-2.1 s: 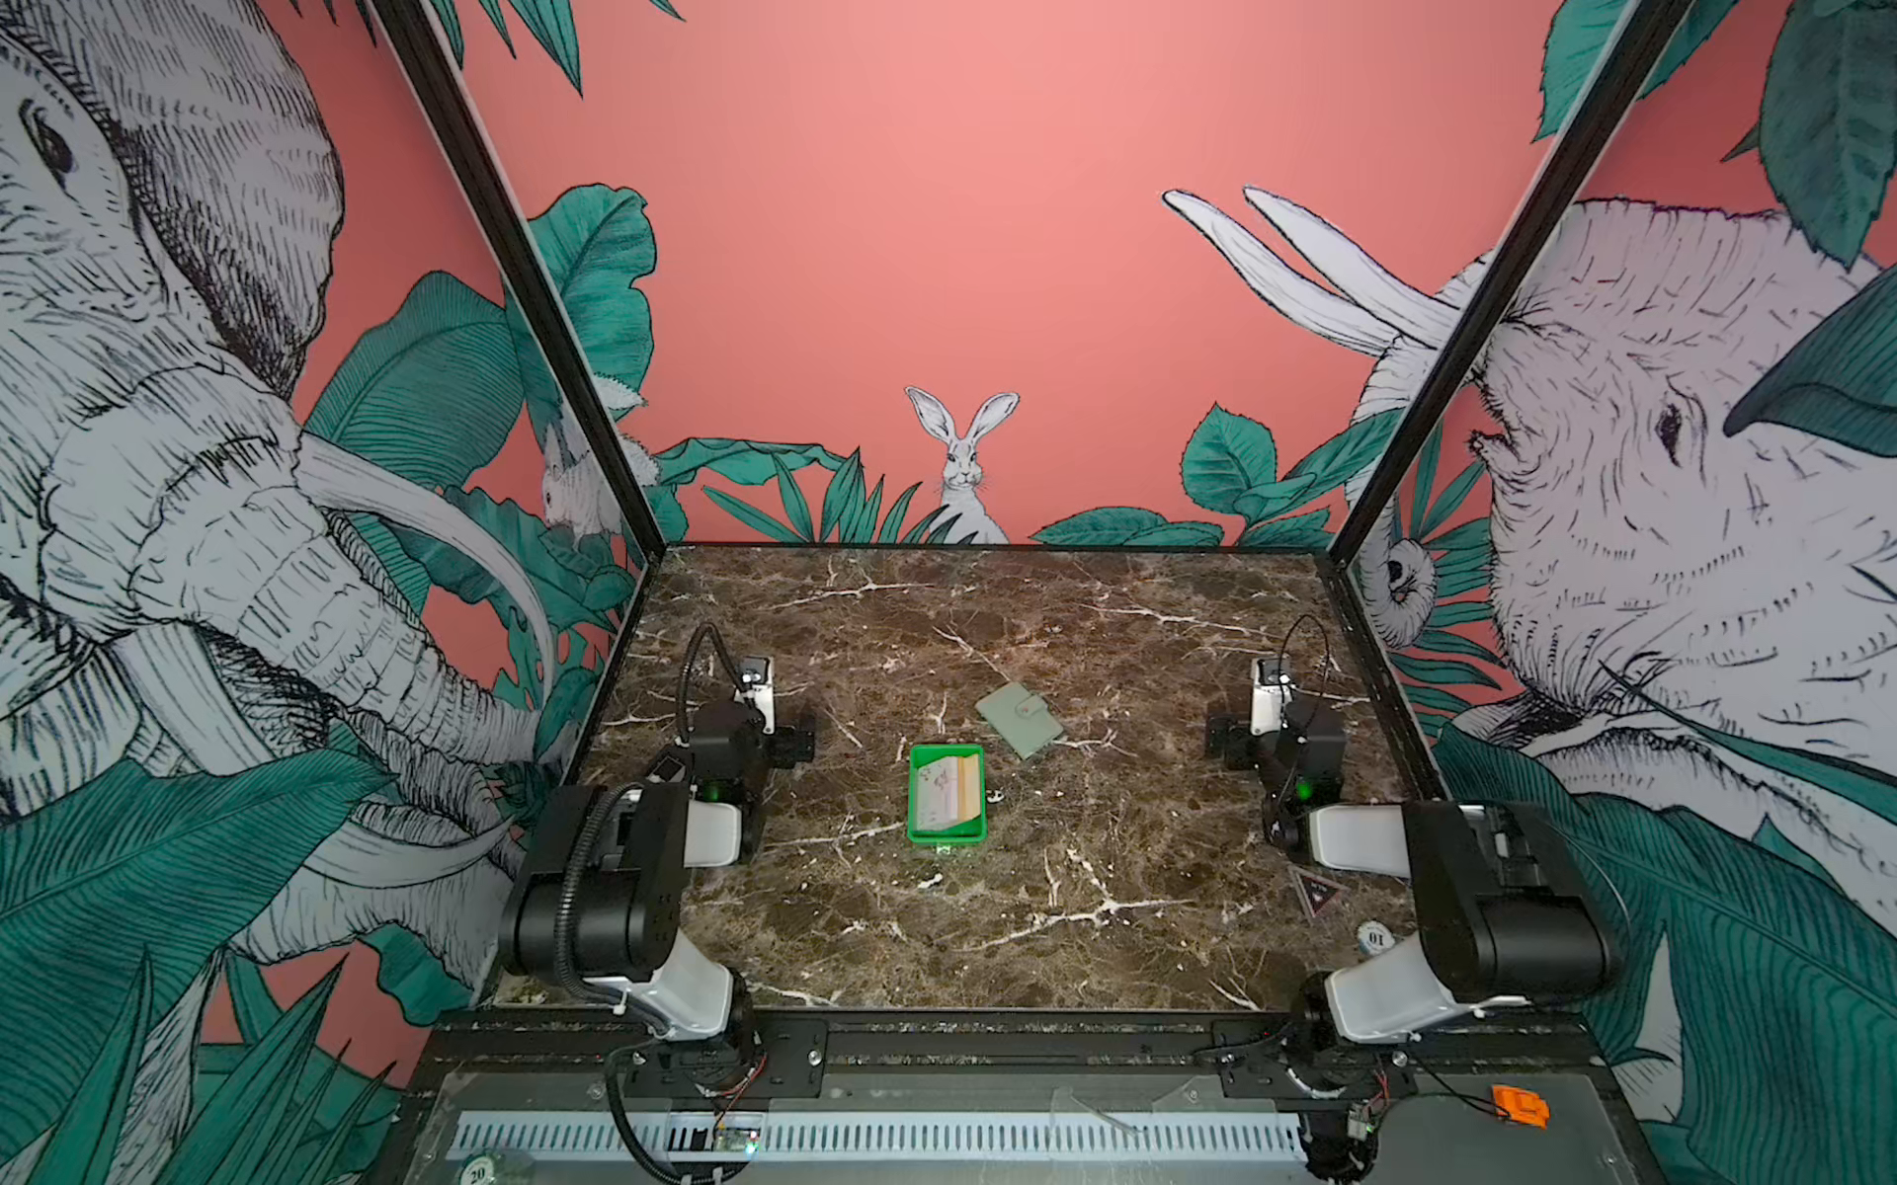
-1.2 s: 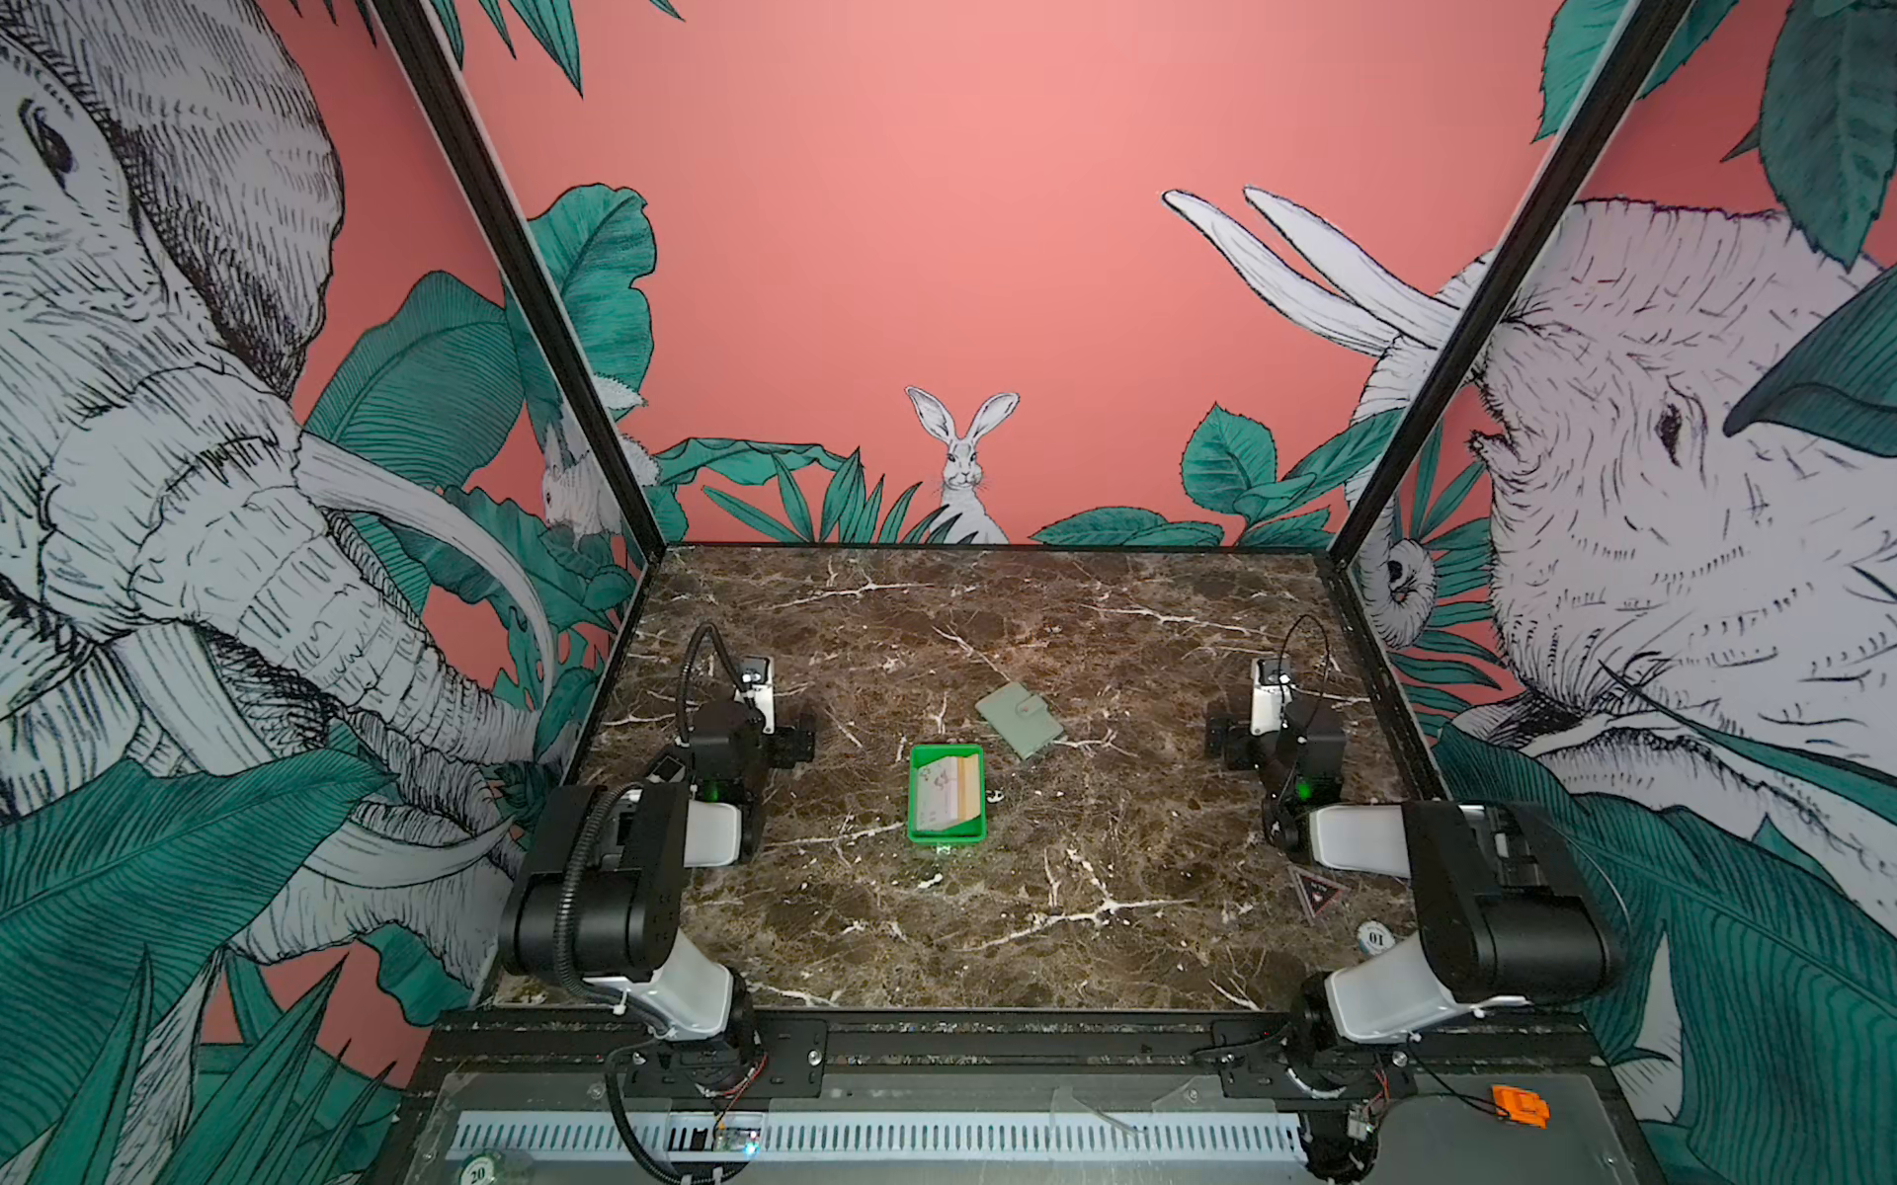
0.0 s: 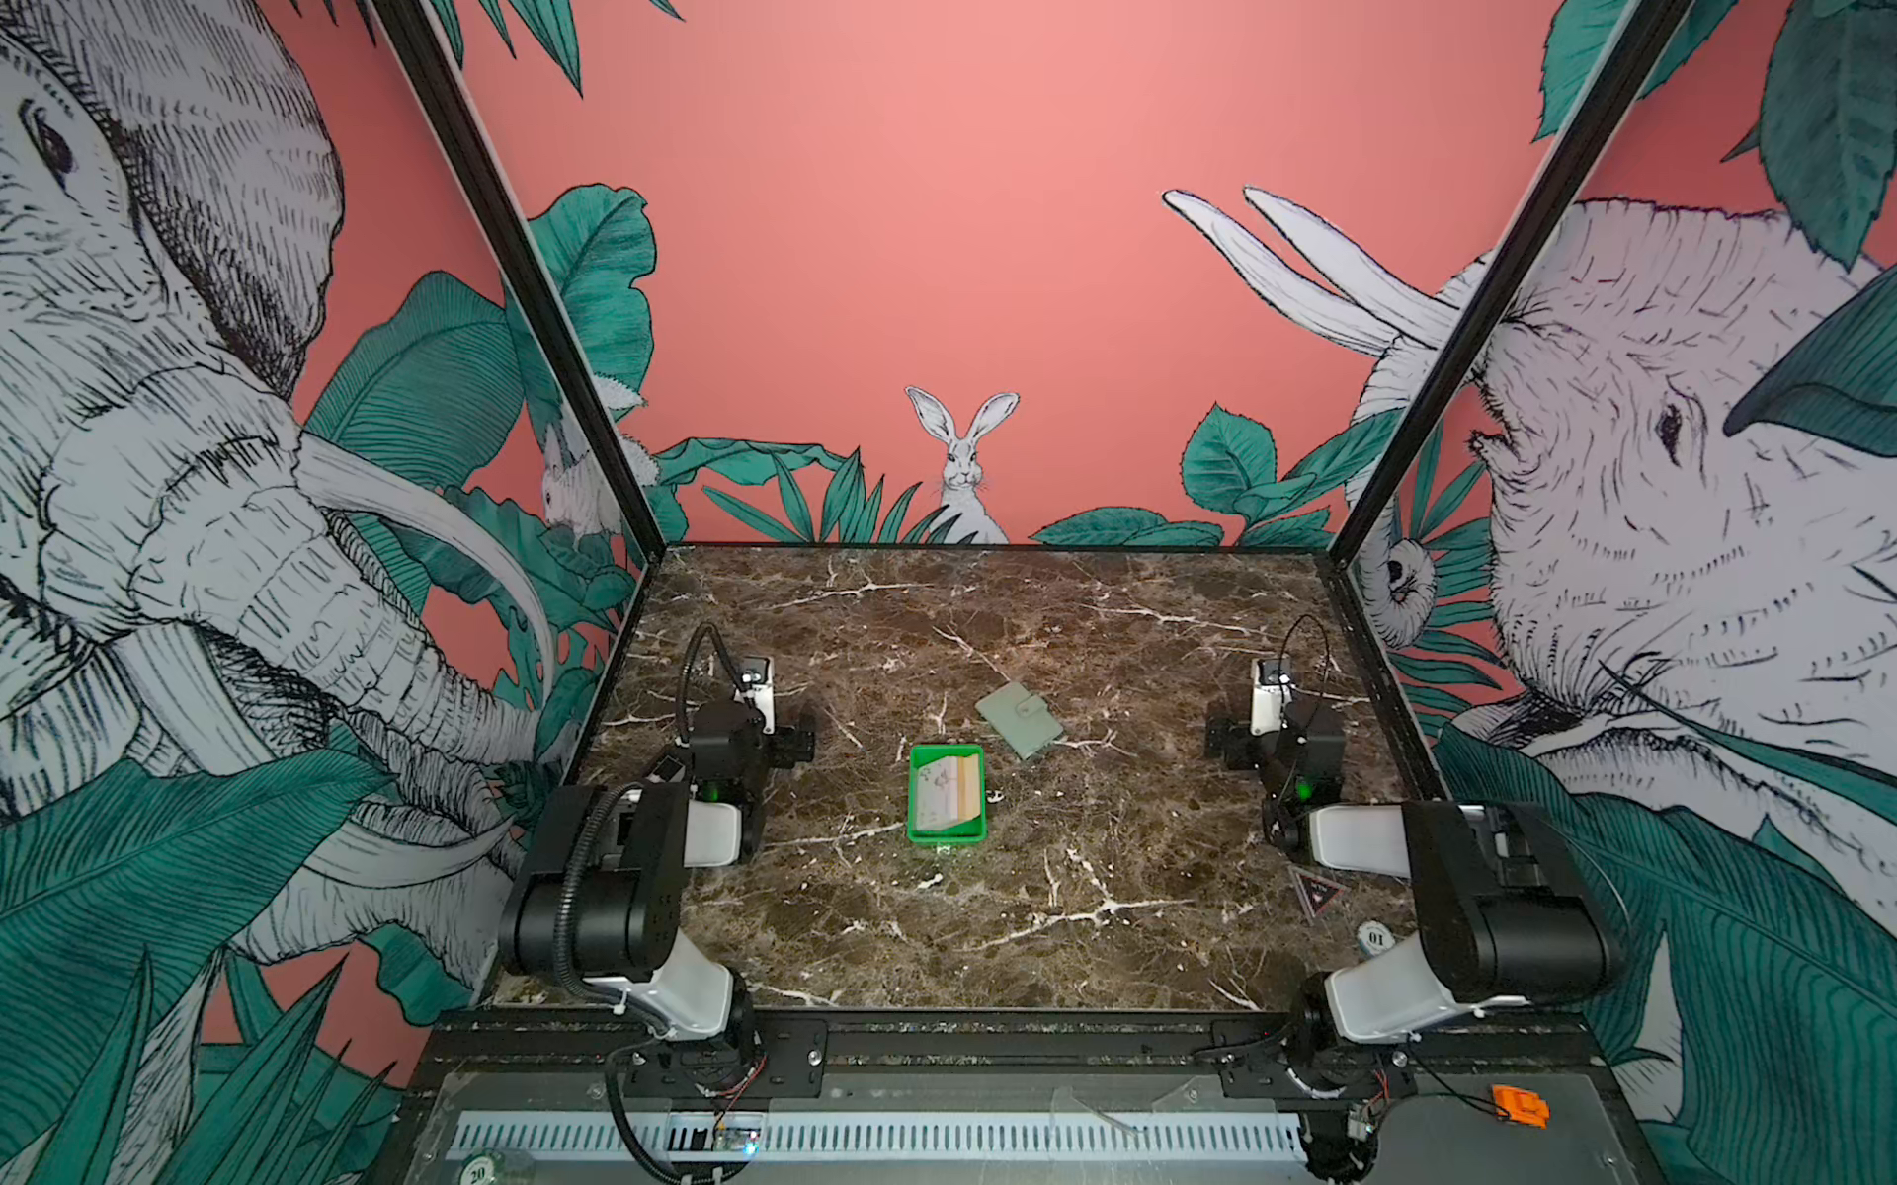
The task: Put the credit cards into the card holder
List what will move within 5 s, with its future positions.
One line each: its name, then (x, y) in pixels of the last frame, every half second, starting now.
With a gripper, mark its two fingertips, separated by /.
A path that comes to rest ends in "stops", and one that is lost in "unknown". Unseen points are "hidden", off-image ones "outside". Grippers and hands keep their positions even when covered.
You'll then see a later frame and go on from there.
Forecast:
pale green card holder: (1020, 717) (1020, 717) (1020, 717) (1020, 717) (1020, 717) (1020, 717) (1020, 717) (1020, 717) (1018, 720) (1031, 739) (1063, 777)
robot's left gripper: (738, 699)/(806, 705) (727, 678)/(799, 682) (774, 683)/(846, 682) (854, 737)/(921, 732) (889, 772)/(949, 762) (897, 796)/(953, 783) (897, 815)/(947, 801) (900, 819)/(947, 807) (897, 825)/(945, 811) (897, 827)/(944, 813) (911, 843)/(959, 833)
robot's right gripper: (1214, 705)/(1281, 704) (1225, 701)/(1295, 703) (1237, 690)/(1308, 703) (1151, 704)/(1216, 709) (1058, 704)/(1115, 701) (1011, 699)/(1067, 693) (990, 693)/(1043, 686) (984, 709)/(1036, 700) (985, 724)/(1037, 710) (999, 738)/(1041, 725) (1044, 786)/(1089, 778)

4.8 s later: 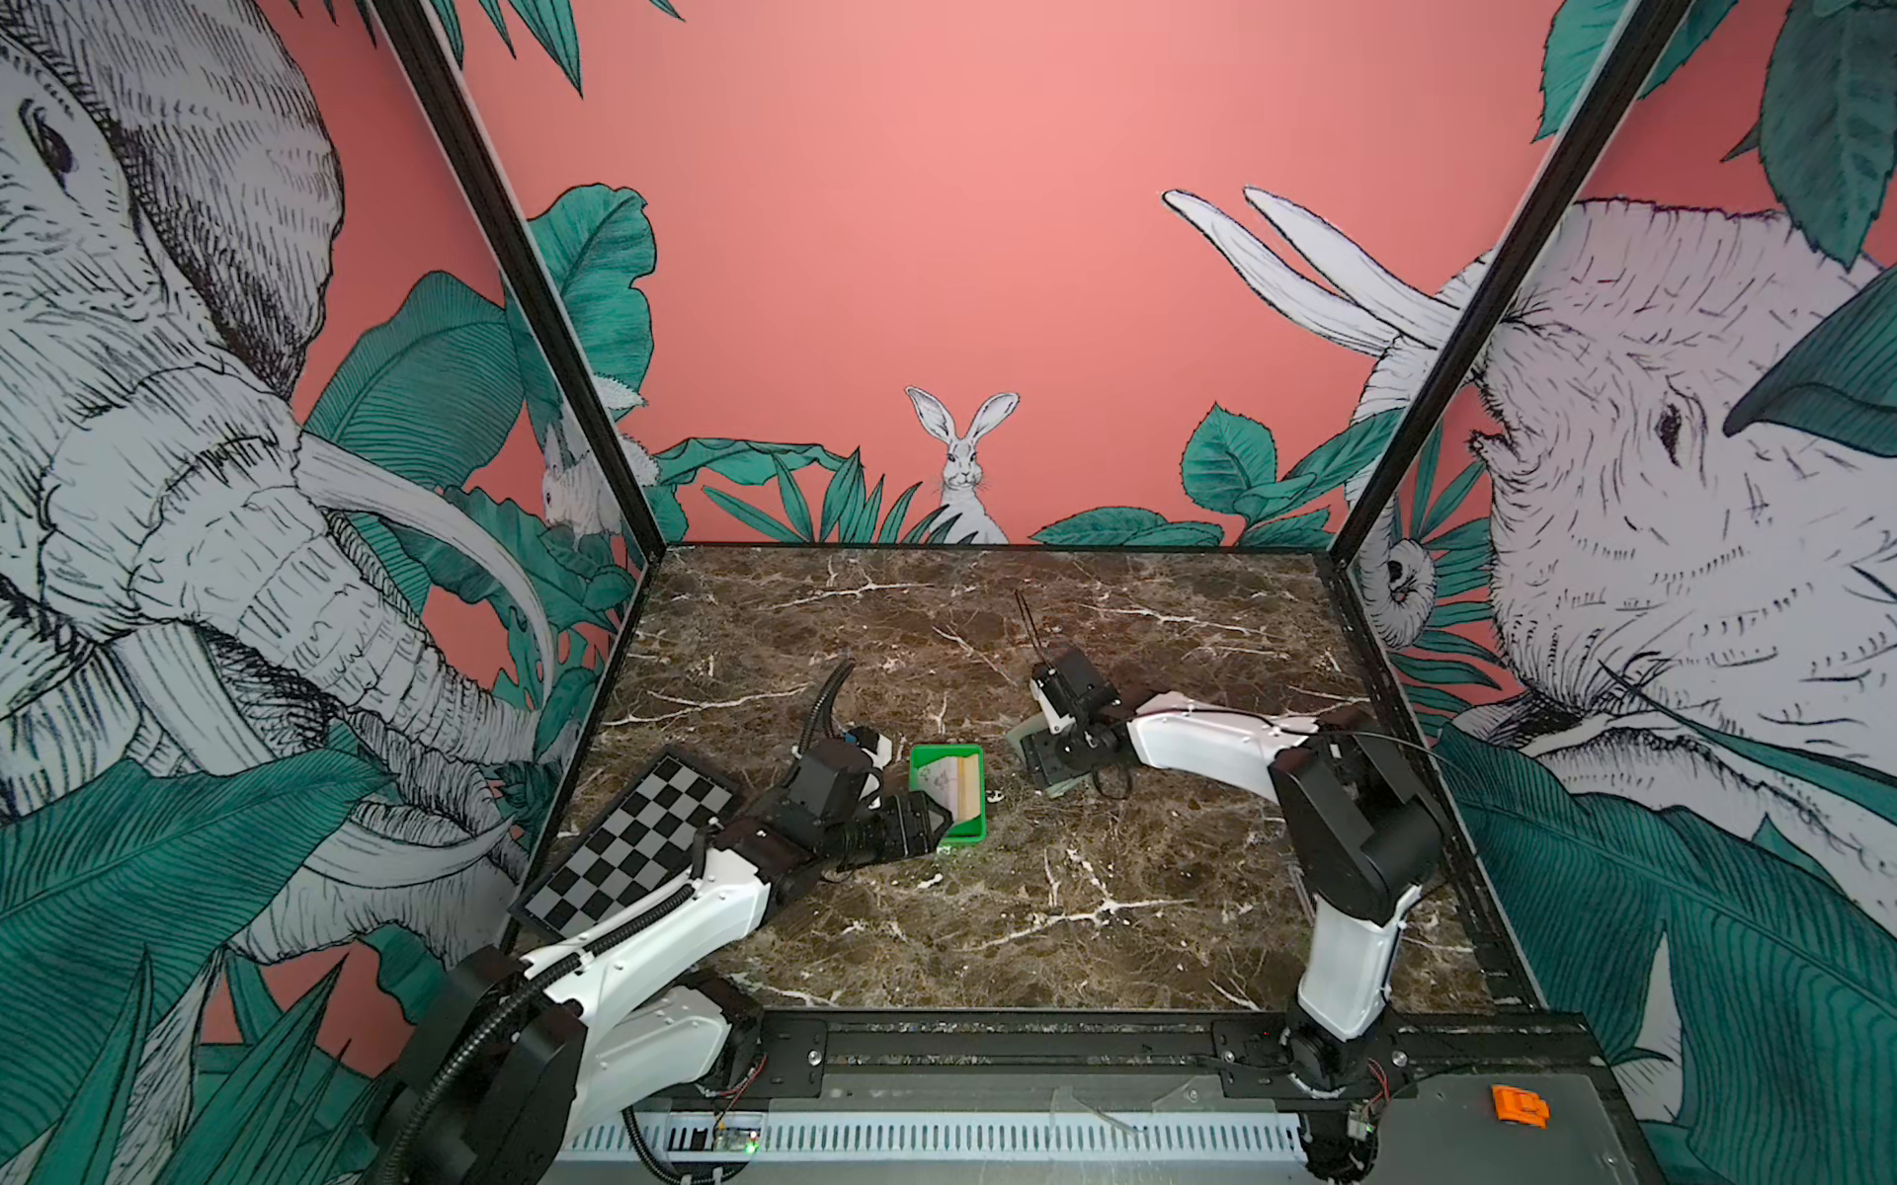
pale green card holder: (1046, 755) (1088, 809) (1104, 837) stops
robot's left gripper: (903, 832)/(950, 820) (915, 866)/(963, 859) (952, 877)/(996, 872) (995, 875)/(1037, 874) (1034, 864)/(1075, 862) (1057, 873)/(1092, 867) (1068, 868)/(1096, 862) (1071, 865)/(1100, 859) (1084, 860)/(1112, 853) (1092, 860)/(1104, 857) (1101, 851)/(1105, 850)
robot's right gripper: (1024, 764)/(1067, 753) (1060, 819)/(1109, 814) (1071, 844)/(1123, 848) (1072, 822)/(1137, 833) (1130, 819)/(1197, 819) (1130, 847)/(1161, 844) (1119, 841)/(1132, 840) (1120, 834)/(1129, 834) stops

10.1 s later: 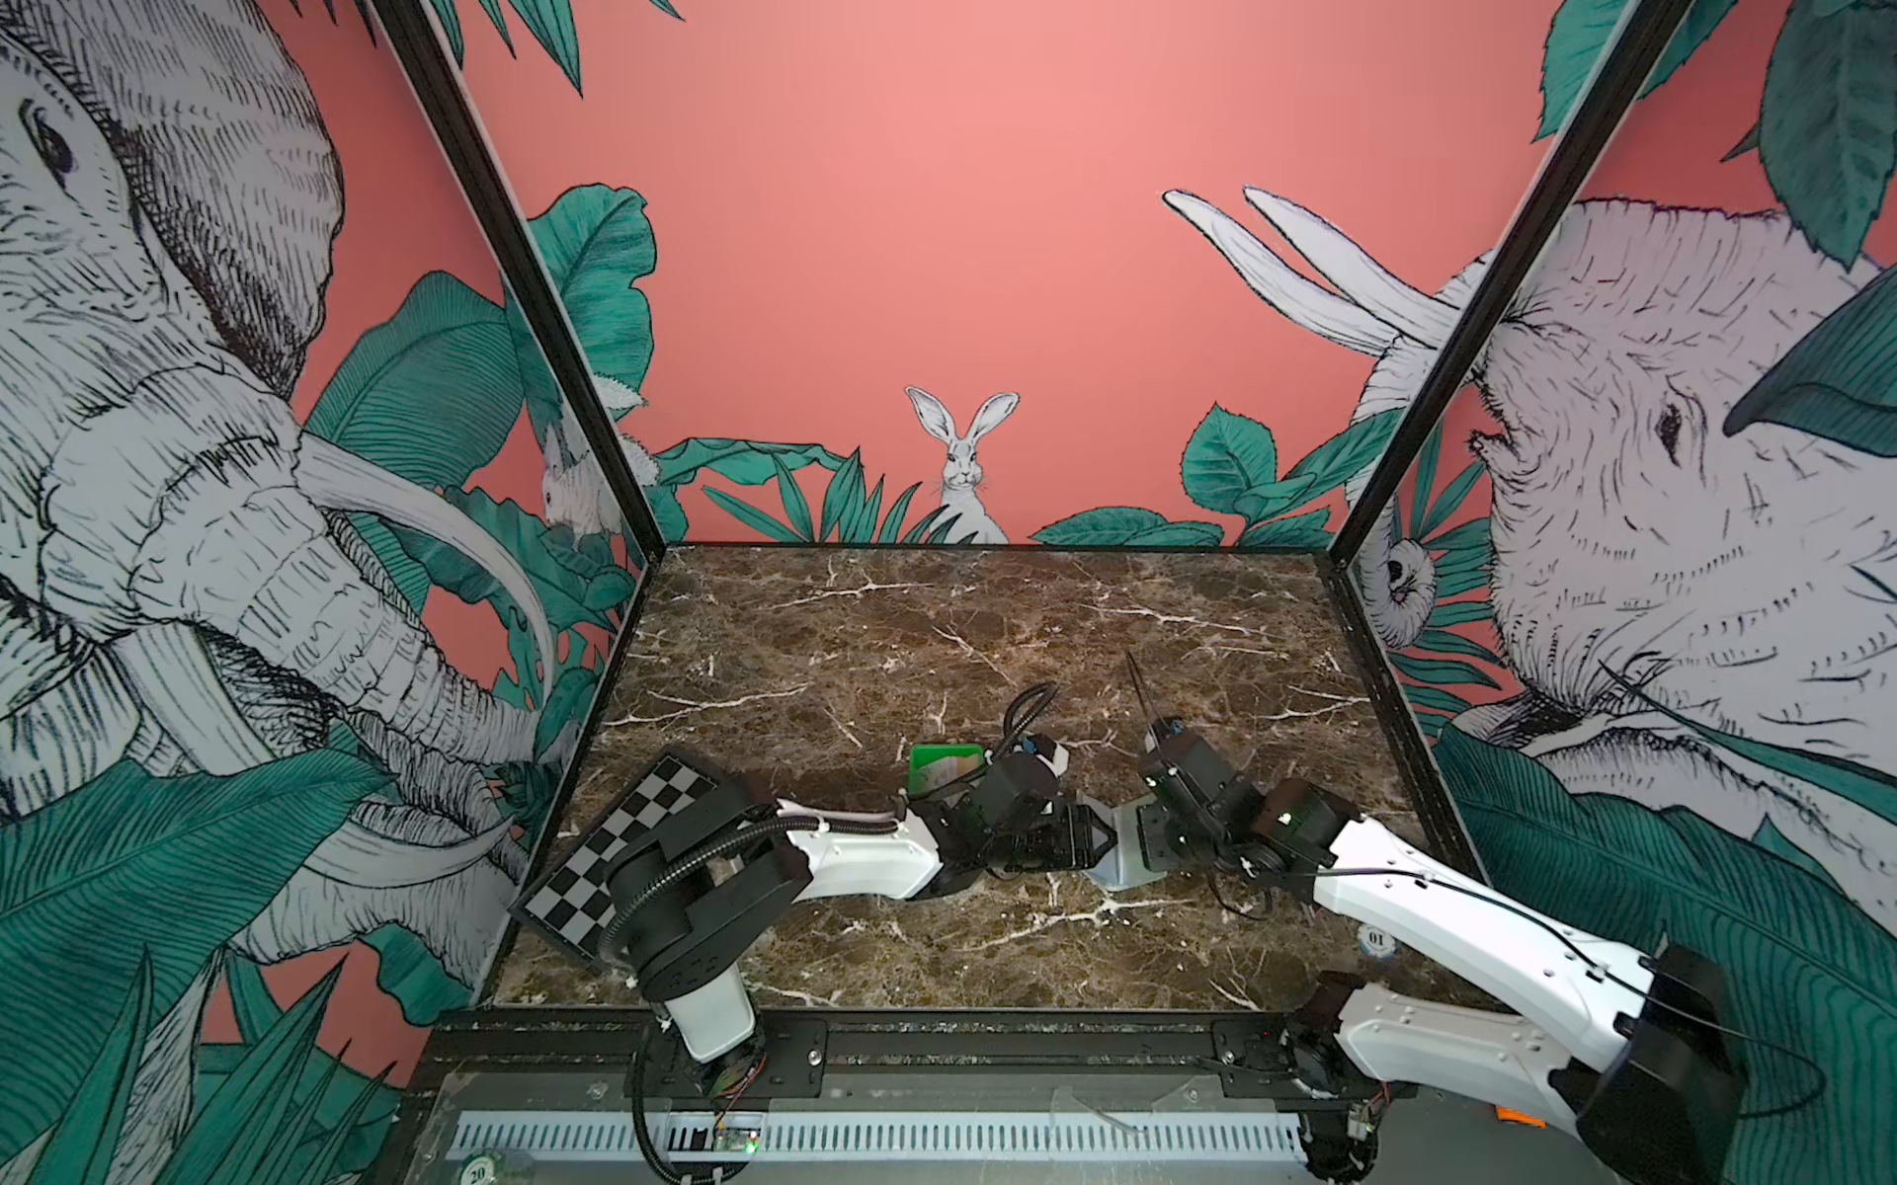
robot's left gripper: (1081, 843)/(1116, 839) (1083, 841)/(1110, 837) (1087, 847)/(1119, 842) (1095, 850)/(1126, 844) (1093, 853)/(1107, 850) (1083, 853)/(1101, 851) (1069, 855)/(1090, 855) (1052, 840)/(1071, 841) (1063, 843)/(1078, 843) (1074, 840)/(1089, 840) (1064, 855)/(1079, 855)
robot's right gripper: (1147, 827)/(1147, 827) (1155, 848)/(1156, 848) (1149, 830)/(1149, 830) (1135, 816)/(1135, 816) (1141, 829)/(1153, 828) (1119, 834)/(1140, 833) (1084, 837)/(1085, 837) (1066, 847)/(1066, 847) (1077, 858)/(1077, 858) (1103, 838)/(1103, 838) (1118, 857)/(1118, 857)

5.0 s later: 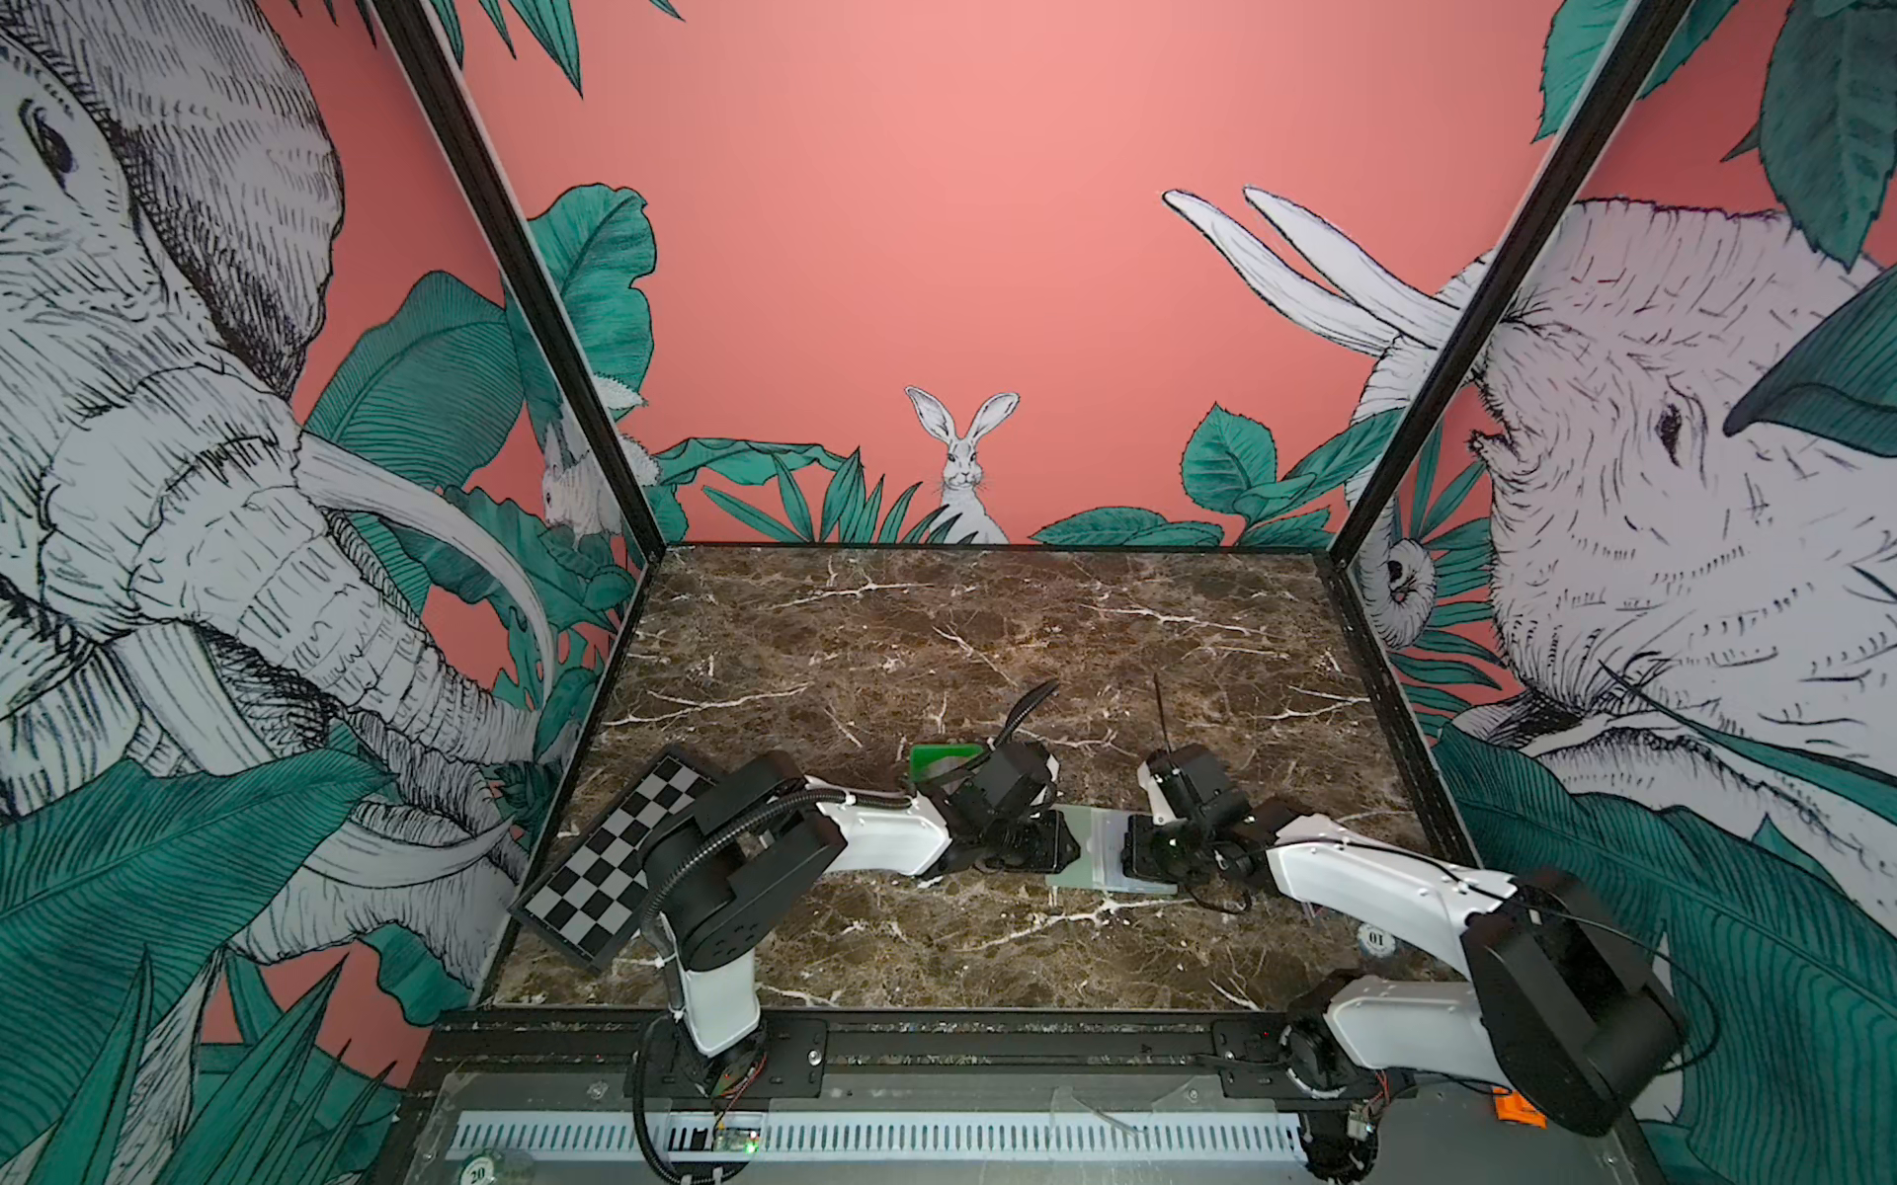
robot's left gripper: (1064, 855)/(1079, 855) (1068, 855)/(1084, 855) (1074, 846)/(1091, 847) (1069, 857)/(1086, 859) (1068, 858)/(1086, 859) (1048, 814)/(1068, 815) (949, 790)/(965, 788) (910, 793)/(923, 791) stops
robot's right gripper: (1118, 857)/(1118, 857) (1122, 849)/(1124, 849) (1134, 850)/(1137, 851) (1130, 851)/(1133, 852) (1128, 851)/(1131, 852) (1100, 806)/(1107, 807) (1008, 779)/(1046, 783) (939, 772)/(992, 777) (921, 778)/(977, 779) stops

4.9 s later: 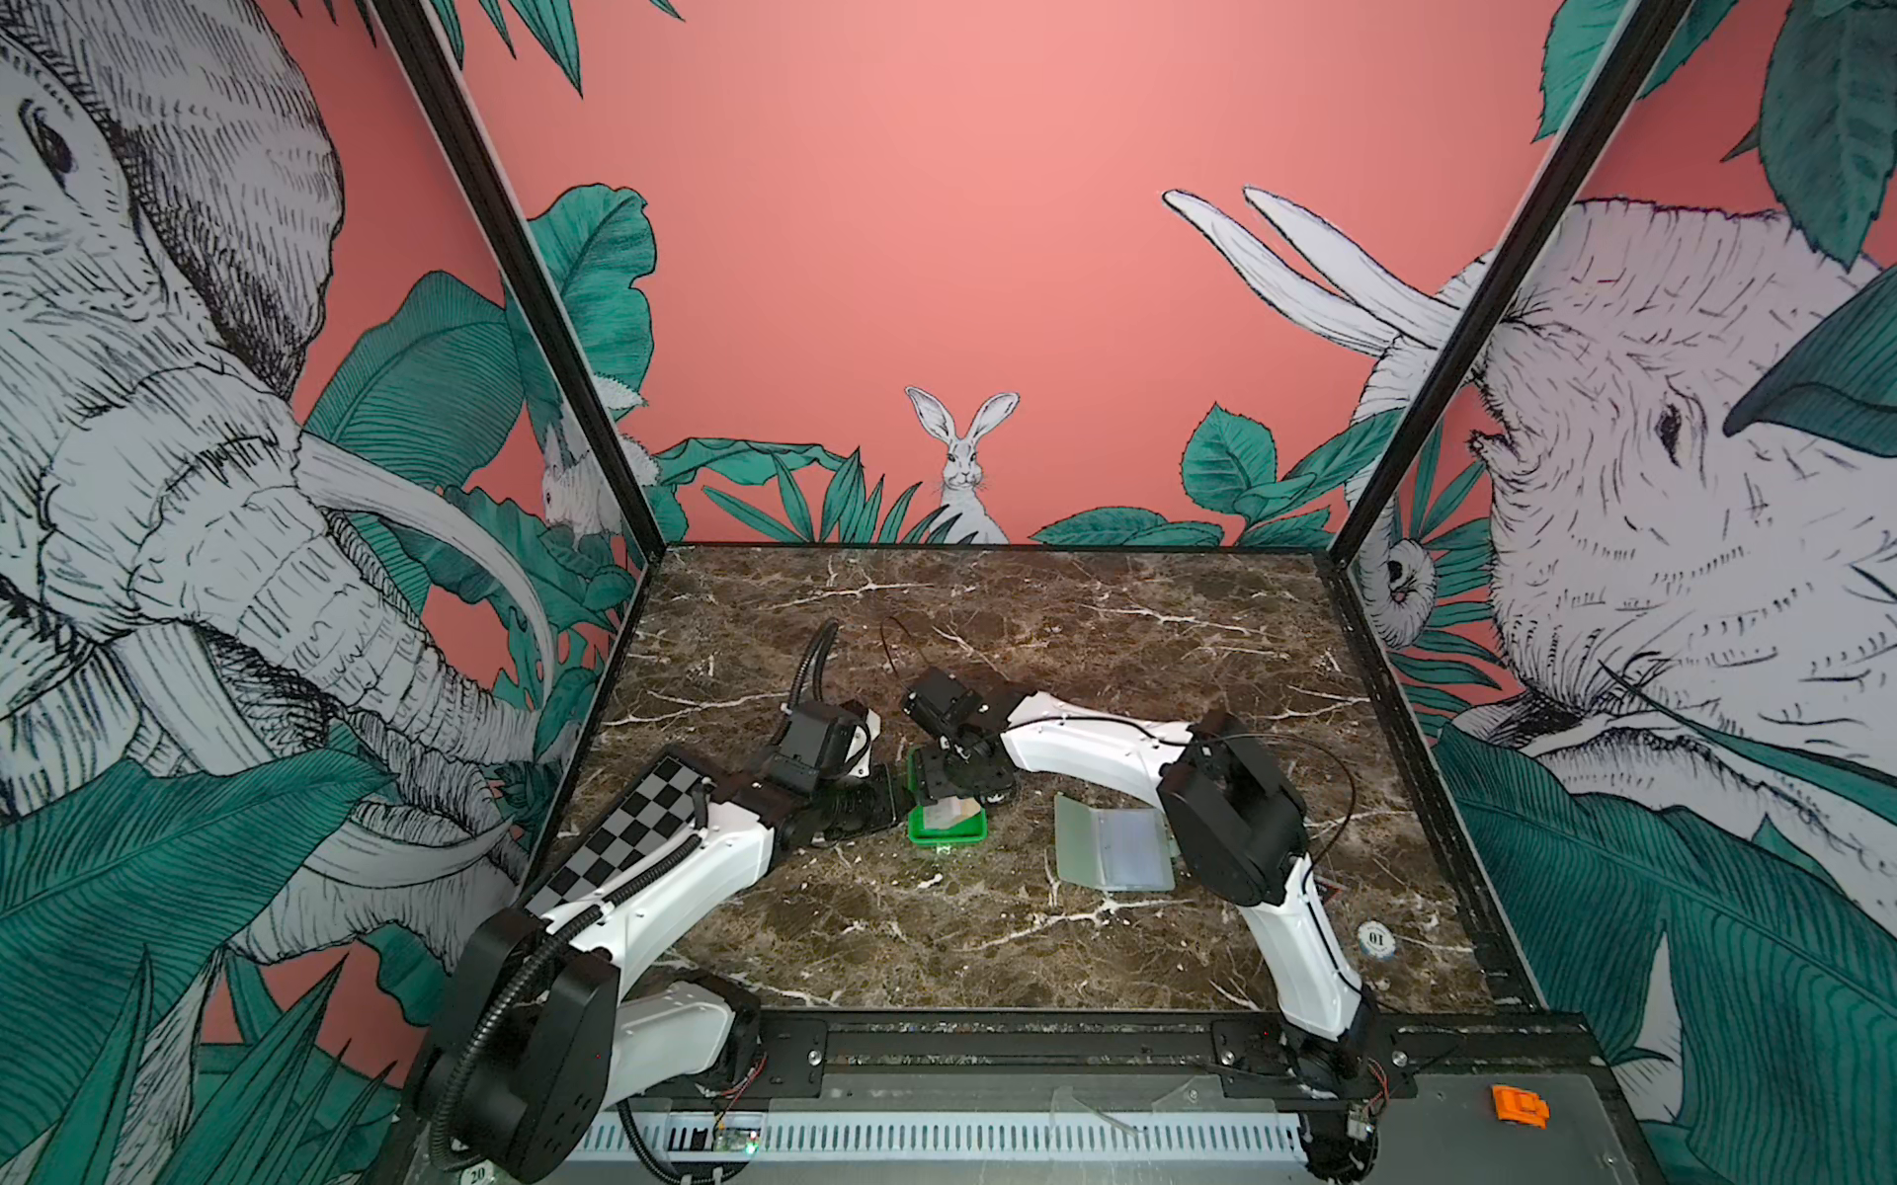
robot's left gripper: (908, 803)/(914, 801) (916, 799)/(922, 797) (933, 799)/(940, 797) (949, 787)/(953, 786) (953, 784)/(955, 784) (938, 790)/(942, 789) (936, 790)/(939, 790) (930, 798)/(931, 797) stops

